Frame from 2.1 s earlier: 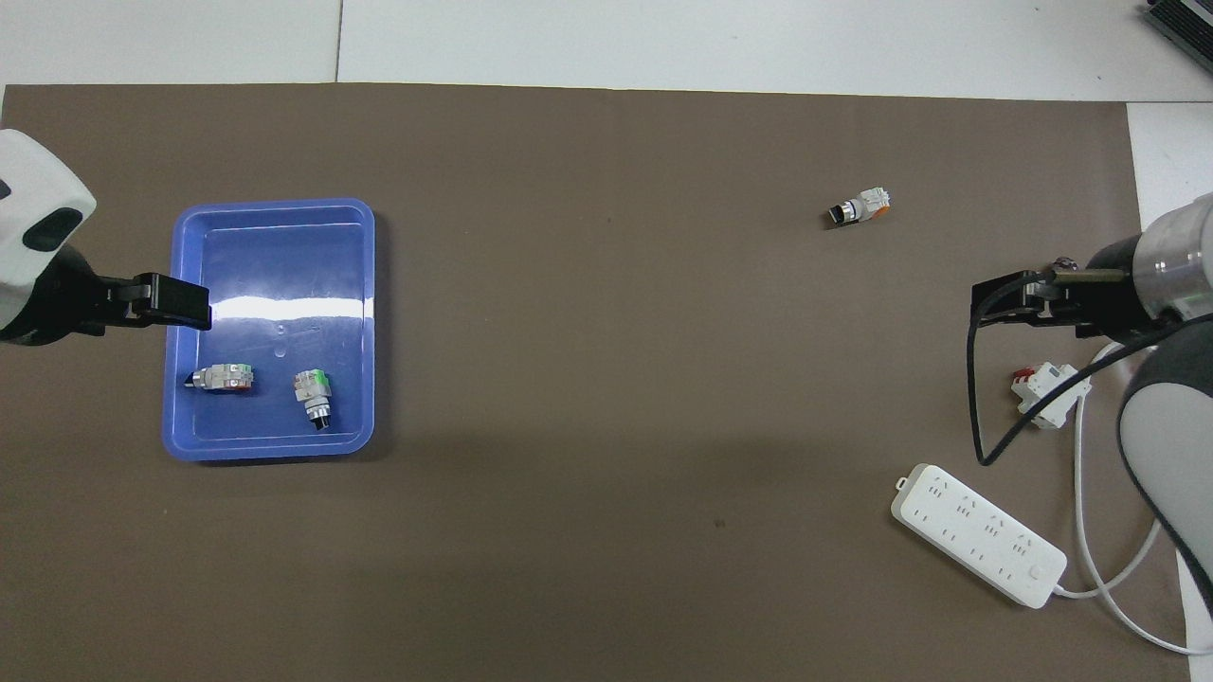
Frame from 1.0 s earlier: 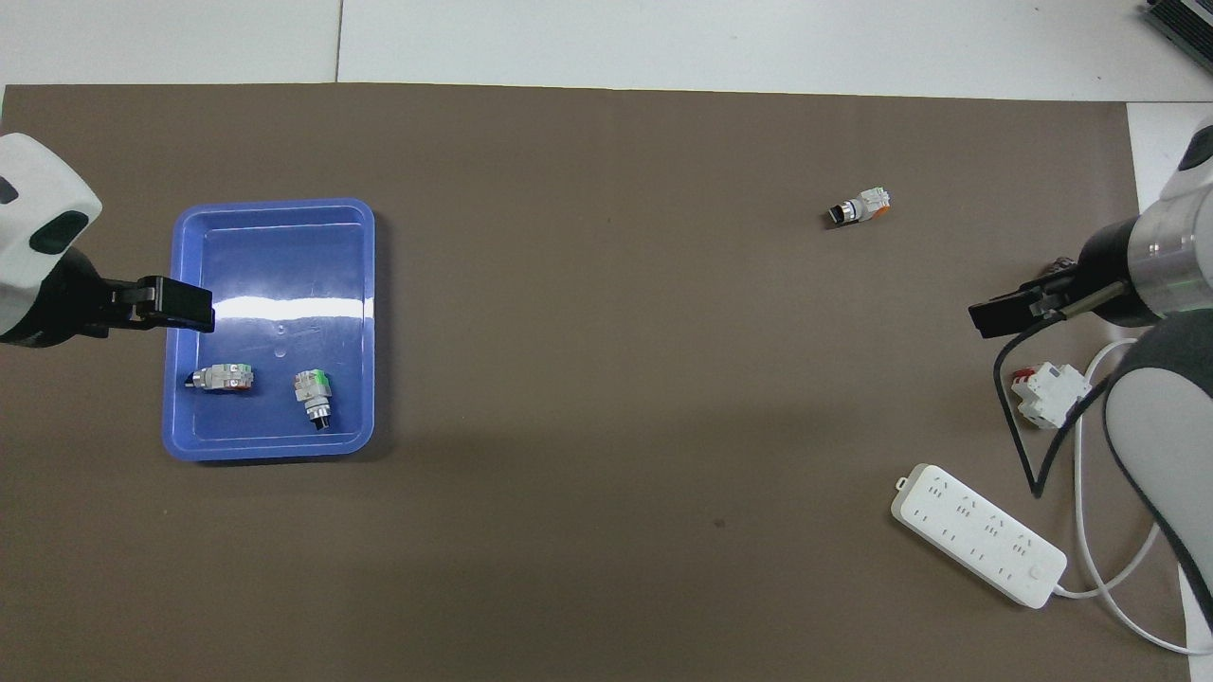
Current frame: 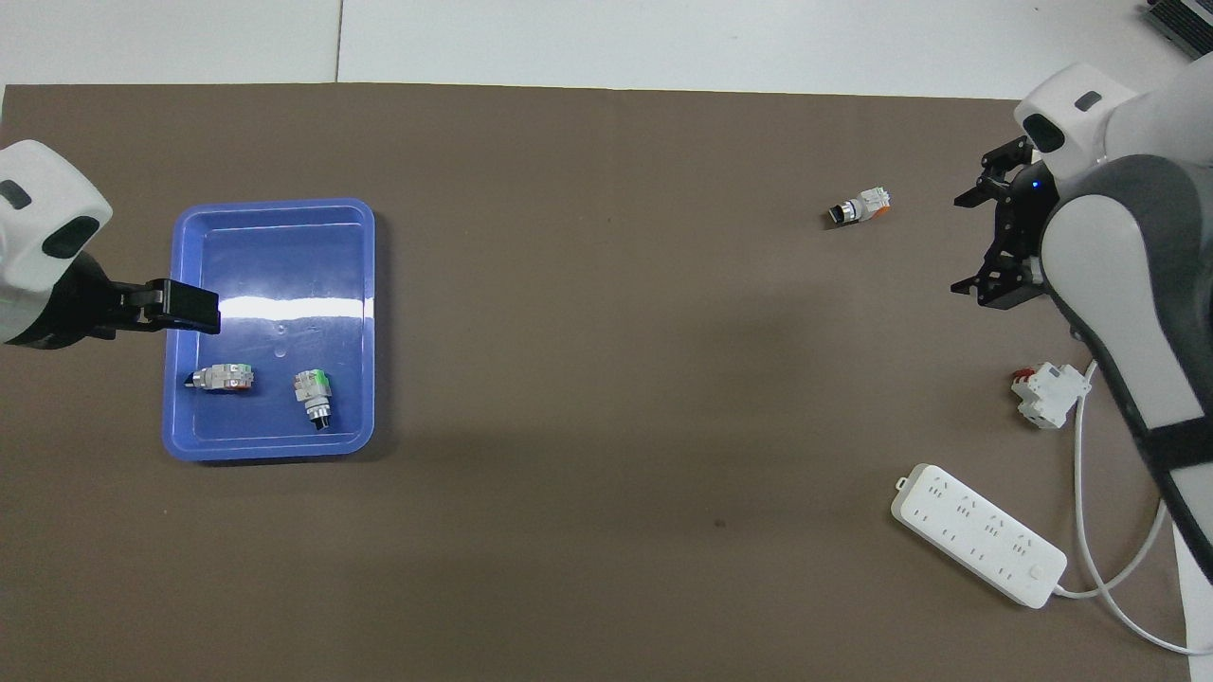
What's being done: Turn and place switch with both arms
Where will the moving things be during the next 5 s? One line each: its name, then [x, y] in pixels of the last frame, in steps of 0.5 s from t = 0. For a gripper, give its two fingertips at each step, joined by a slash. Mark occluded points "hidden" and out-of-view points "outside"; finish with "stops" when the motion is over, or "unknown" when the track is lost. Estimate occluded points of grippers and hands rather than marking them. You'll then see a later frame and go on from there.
small grey switch with black knob and green end: [861, 207] [861, 207] [861, 207] [861, 207] [861, 207] [861, 207] [863, 208] [854, 214] [820, 225] [733, 266] [643, 299]
robot's left gripper: [208, 320]/[109, 326] [208, 318]/[109, 324] [209, 317]/[110, 323] [210, 317]/[111, 323] [213, 320]/[115, 326] [214, 322]/[116, 328] [241, 332]/[144, 334] [256, 353]/[164, 355] [271, 361]/[185, 368] [319, 347]/[252, 376] [388, 316]/[354, 354]
robot's right gripper: [964, 207]/[960, 287] [909, 182]/[920, 254] [889, 159]/[903, 225] [875, 162]/[892, 225] [866, 169]/[885, 229] [857, 182]/[877, 239] [857, 194]/[870, 229] [855, 205]/[862, 228] [823, 214]/[829, 239] [727, 264]/[733, 292] [645, 288]/[647, 322]

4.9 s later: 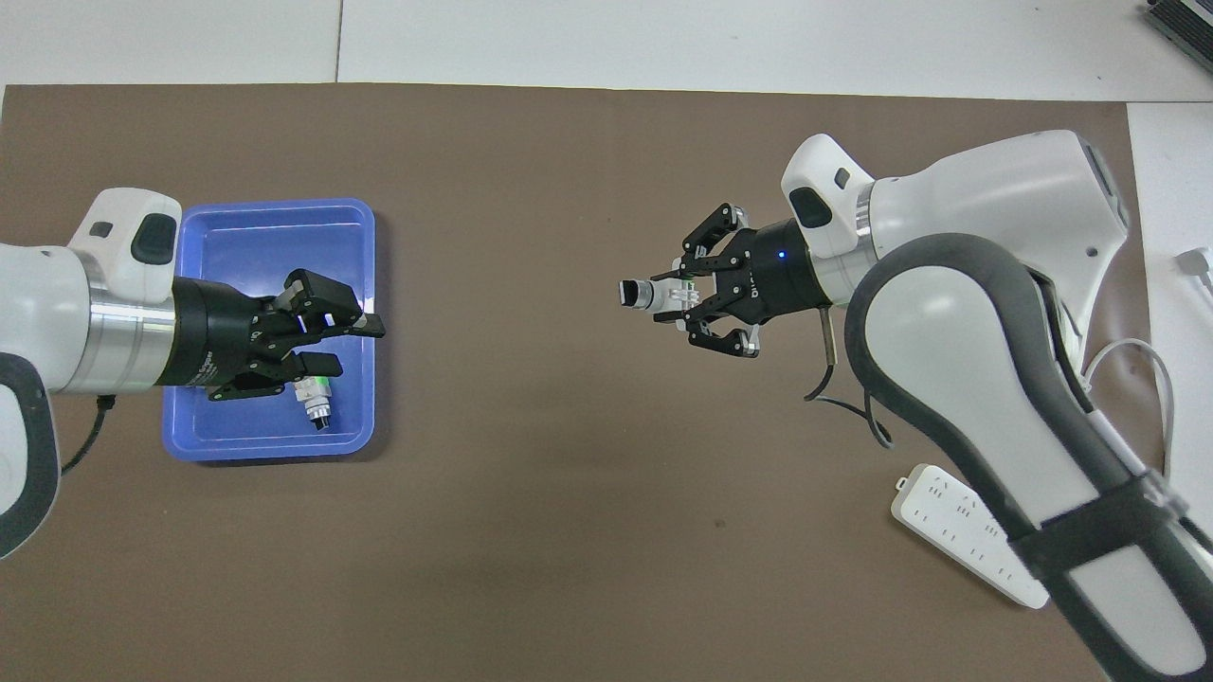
small grey switch with black knob and green end: [658, 294] [588, 320] [576, 329] [578, 331] [580, 335] [582, 337] stops
robot's left gripper: [375, 323]/[333, 362] [446, 295]/[428, 326] [504, 301]/[481, 326] [505, 303]/[480, 320] [508, 300]/[484, 314] [525, 306]/[500, 317] [548, 319]/[524, 327] [552, 322]/[531, 329] [549, 326]/[542, 329] stops
robot's right gripper: [659, 283]/[661, 315] [594, 305]/[591, 340] [582, 314]/[578, 349] [583, 317]/[579, 352] [584, 320]/[580, 355] stops

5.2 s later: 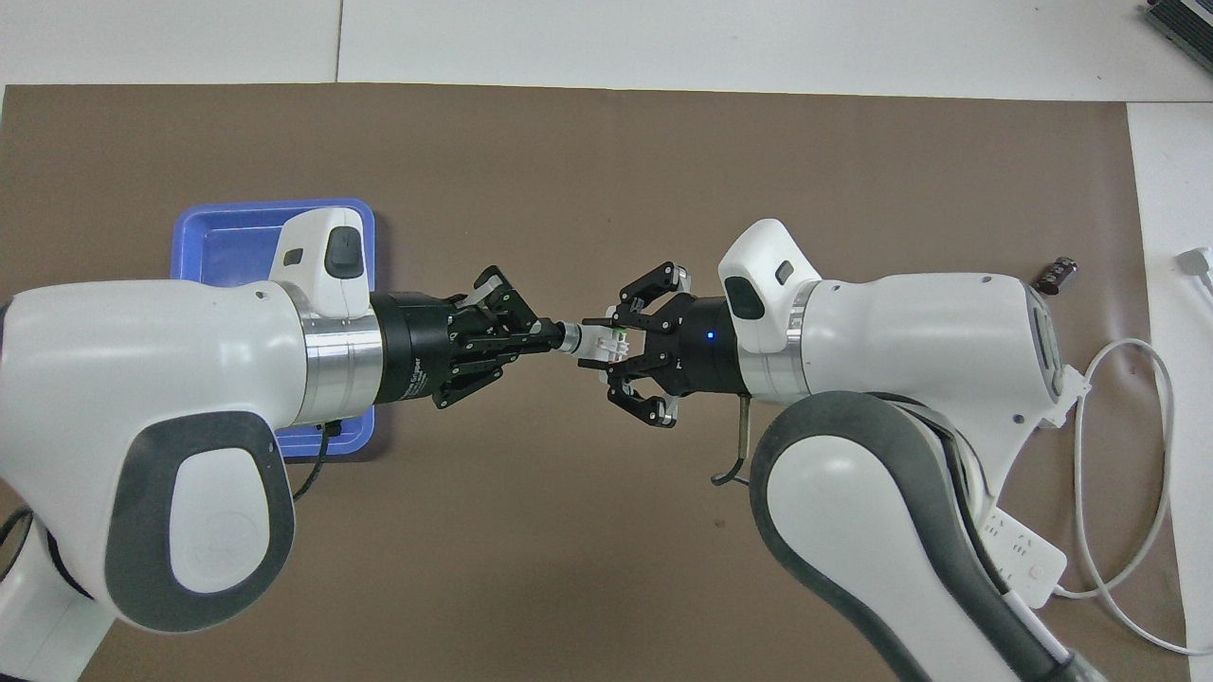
small grey switch with black knob and green end: [589, 341] [591, 336] [591, 332] [590, 328] [563, 331] [531, 335] [467, 356] [385, 382] [285, 390] [246, 389] [260, 375]
robot's left gripper: [549, 326]/[544, 333] [547, 320]/[546, 330] [547, 315]/[547, 325] [547, 314]/[547, 324] [528, 295]/[528, 304] [502, 308]/[500, 317] [437, 327]/[432, 333] [361, 356]/[353, 360] [256, 354]/[248, 357] [222, 363]/[214, 365] [230, 347]/[223, 349]
robot's right gripper: [590, 325]/[586, 360] [593, 321]/[588, 356] [594, 317]/[589, 352] [595, 317]/[590, 351] [605, 293]/[592, 385] [606, 294]/[593, 386] [627, 290]/[615, 381] [669, 283]/[654, 370] [796, 240]/[781, 331] [950, 190]/[891, 267] [1012, 214]/[920, 243]

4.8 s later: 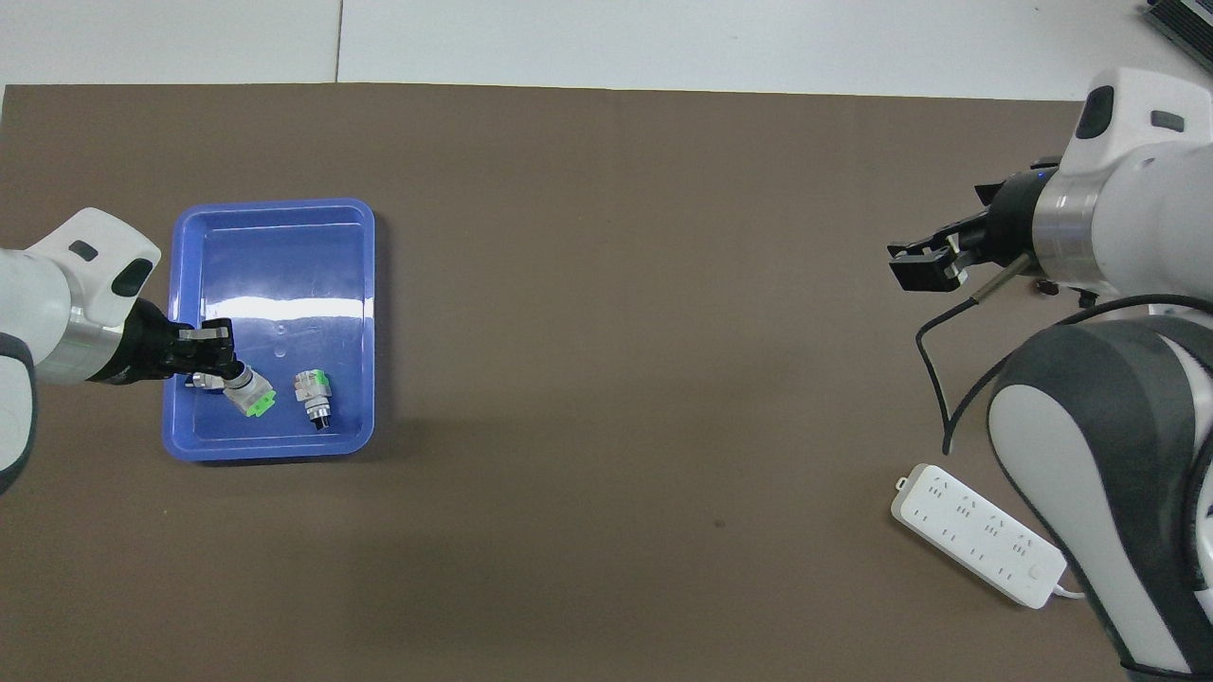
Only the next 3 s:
small grey switch with black knob and green end: [246, 388] [273, 362] [271, 347] stops
robot's left gripper: [227, 360]/[219, 362] [240, 339]/[219, 344] [197, 307]/[120, 316] [169, 318]/[60, 326] [166, 298]/[56, 306] [197, 311]/[96, 313] [204, 327]/[104, 328]
robot's right gripper: [982, 196]/[901, 249] [1033, 249]/[937, 257] [1061, 314]/[963, 306] [1064, 326]/[966, 317] [1061, 331]/[963, 322] [1073, 338]/[975, 328] [1096, 330]/[995, 318]

